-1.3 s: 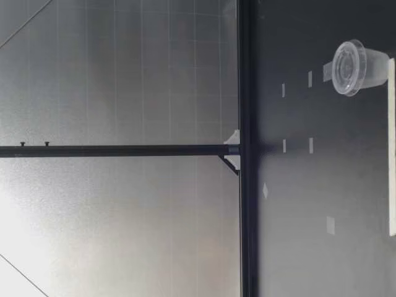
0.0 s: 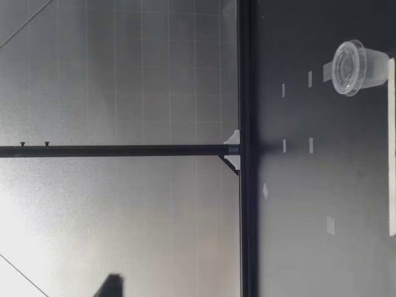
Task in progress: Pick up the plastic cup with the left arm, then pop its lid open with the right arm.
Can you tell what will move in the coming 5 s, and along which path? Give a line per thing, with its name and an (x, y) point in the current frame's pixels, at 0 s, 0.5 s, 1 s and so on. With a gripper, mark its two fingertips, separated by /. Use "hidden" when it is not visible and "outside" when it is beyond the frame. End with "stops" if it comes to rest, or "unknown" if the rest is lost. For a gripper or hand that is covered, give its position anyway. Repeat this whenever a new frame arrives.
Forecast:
clear plastic cup with lid: (359, 68) (359, 68) (359, 68) (359, 68) (359, 68) (359, 68) (359, 68) (359, 65) (358, 61) (362, 63) (281, 73)
left gripper: (121, 277)/(112, 274) (192, 228)/(182, 225) (261, 176)/(246, 173) (313, 141)/(293, 142) (343, 119)/(320, 123) (369, 99)/(343, 106) (380, 84)/(350, 95) (388, 72)/(353, 88) (389, 70)/(360, 80) (393, 64)/(361, 79) (312, 72)/(291, 76)
right gripper: outside (170, 8)/(162, 10) (234, 23)/(225, 27) (277, 35)/(268, 42) (300, 40)/(290, 46) (320, 45)/(310, 50) (332, 49)/(323, 53) (346, 49)/(336, 53) (359, 43)/(350, 48) (366, 42)/(358, 47) (295, 28)/(284, 33)

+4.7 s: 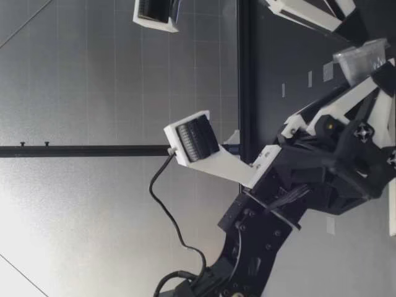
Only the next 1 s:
clear plastic cup with lid: (362, 62) (228, 80) (110, 146)
left gripper: (392, 63)/(362, 75) (259, 78)/(244, 77) (132, 137)/(129, 137)
right gripper: (366, 42)/(358, 47) (247, 19)/(236, 24) (150, 35)/(98, 22)

